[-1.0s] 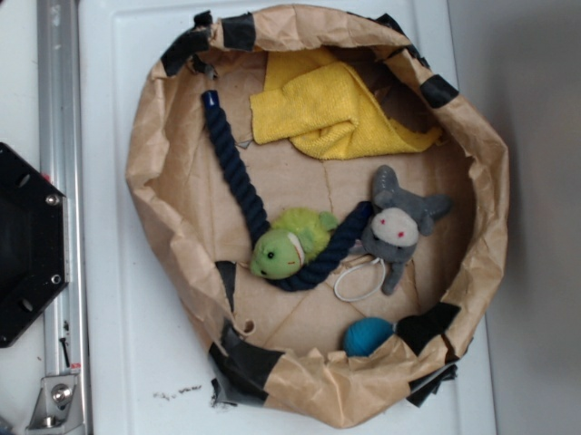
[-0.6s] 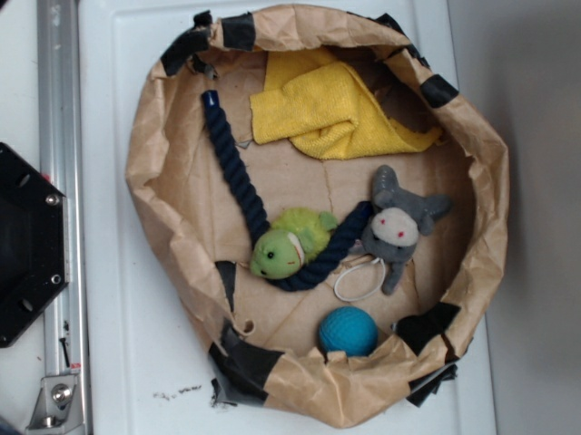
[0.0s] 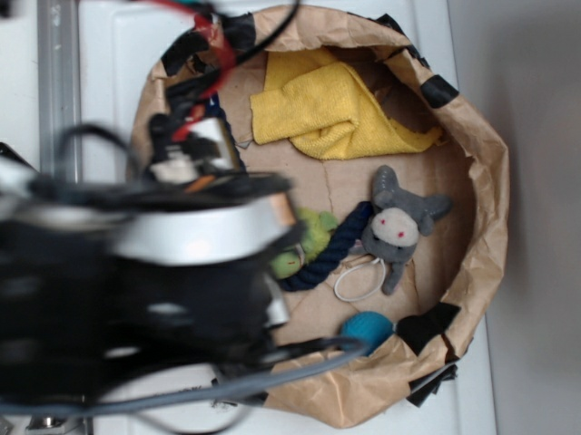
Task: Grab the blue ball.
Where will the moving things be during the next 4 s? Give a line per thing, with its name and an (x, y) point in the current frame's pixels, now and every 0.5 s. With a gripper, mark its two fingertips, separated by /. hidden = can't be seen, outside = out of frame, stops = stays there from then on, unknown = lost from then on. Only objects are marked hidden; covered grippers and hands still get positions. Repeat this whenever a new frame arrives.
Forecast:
blue ball: (367, 337) (368, 340) (368, 340) (374, 344) (369, 342) (361, 339) (352, 335) (314, 232) (275, 128)
green plush toy: (292, 242) (290, 244) (281, 252) (276, 273) (276, 278) (275, 278) (275, 277) (277, 248) (279, 218)
navy blue rope: (275, 213) (275, 213) hidden hidden hidden hidden (270, 228) (269, 213) (268, 198)
robot's right gripper: (220, 160)/(255, 267) (321, 193)/(402, 261) (307, 254)/(394, 268) (302, 330)/(391, 335) (326, 335)/(416, 337) (347, 335)/(410, 333) (335, 310)/(379, 313) (310, 188)/(352, 202) (300, 91)/(327, 132)

